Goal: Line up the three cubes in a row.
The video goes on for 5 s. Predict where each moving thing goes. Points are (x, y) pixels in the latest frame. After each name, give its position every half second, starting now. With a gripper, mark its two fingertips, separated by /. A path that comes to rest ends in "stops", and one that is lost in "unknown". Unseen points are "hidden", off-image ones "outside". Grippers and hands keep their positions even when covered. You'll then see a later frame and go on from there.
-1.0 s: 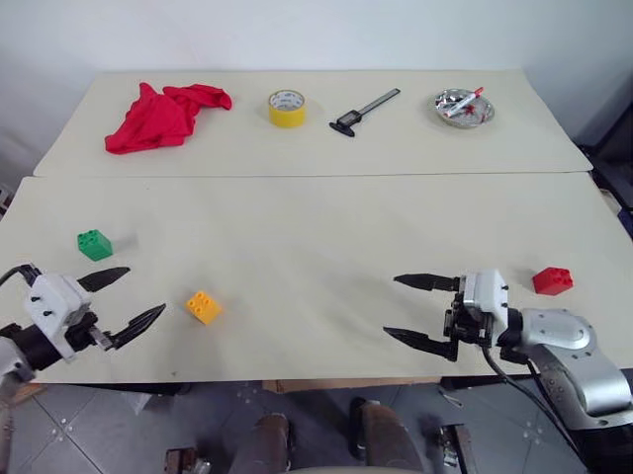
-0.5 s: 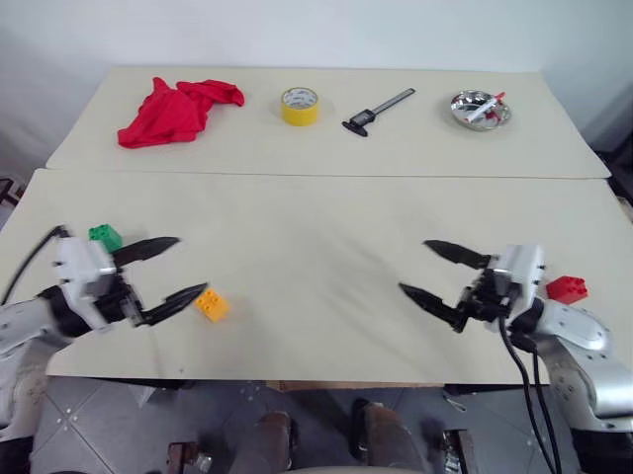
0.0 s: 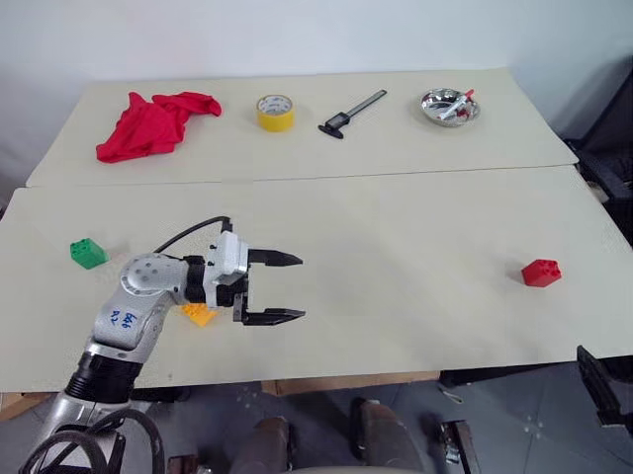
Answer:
red cube: (541, 274) (549, 276) (557, 278) (512, 271) (375, 271) (365, 272) (373, 273) (374, 273) (368, 272) (368, 272) (377, 274)
green cube: (89, 254) (95, 250) (100, 246) (95, 248) (91, 247) (80, 251) (95, 244) (98, 242) (88, 248) (89, 247) (185, 205)
left gripper: (304, 262)/(306, 313) (298, 257)/(303, 306) (287, 256)/(295, 303) (281, 251)/(290, 298) (259, 251)/(275, 297) (191, 234)/(219, 276) (35, 340)/(85, 348) (40, 294)/(49, 297) (74, 240)/(86, 231) (76, 246)/(103, 237) (174, 190)/(195, 212)
right gripper: (631, 337)/(579, 346) (614, 256)/(559, 261) (569, 269)/(531, 268) (519, 262)/(500, 269) (371, 256)/(371, 279) (352, 244)/(362, 291) (354, 269)/(365, 329) (355, 245)/(357, 308) (335, 251)/(342, 316) (333, 251)/(338, 317) (392, 236)/(388, 294)

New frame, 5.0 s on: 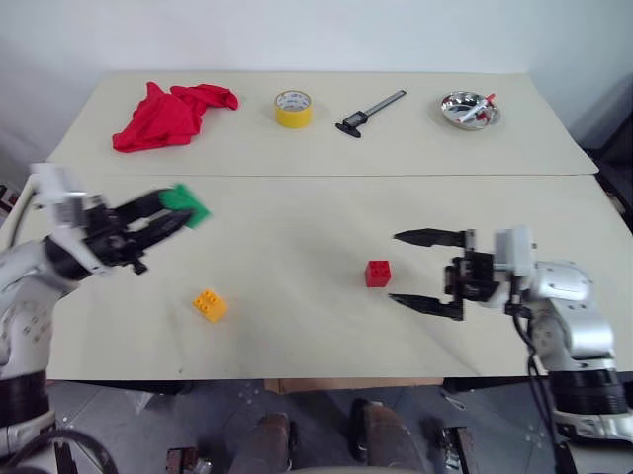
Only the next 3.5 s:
green cube: (185, 205) (311, 265) (312, 270) stops
yellow cube: (210, 305) (205, 309) (209, 305) (207, 307) (205, 308) (203, 310) (211, 276) (240, 268)
left gripper: (174, 190)/(195, 212) (313, 252)/(318, 273) (323, 242)/(324, 276) (163, 281)/(191, 304) (93, 327)/(133, 345) (171, 301)/(202, 324) (203, 266)/(219, 288) (238, 257)/(241, 280)
right gripper: (392, 236)/(388, 294) (422, 257)/(410, 313) (418, 255)/(407, 310) (366, 260)/(366, 321) (332, 268)/(341, 334) (336, 268)/(345, 332) (358, 263)/(362, 324) (382, 268)/(379, 326)

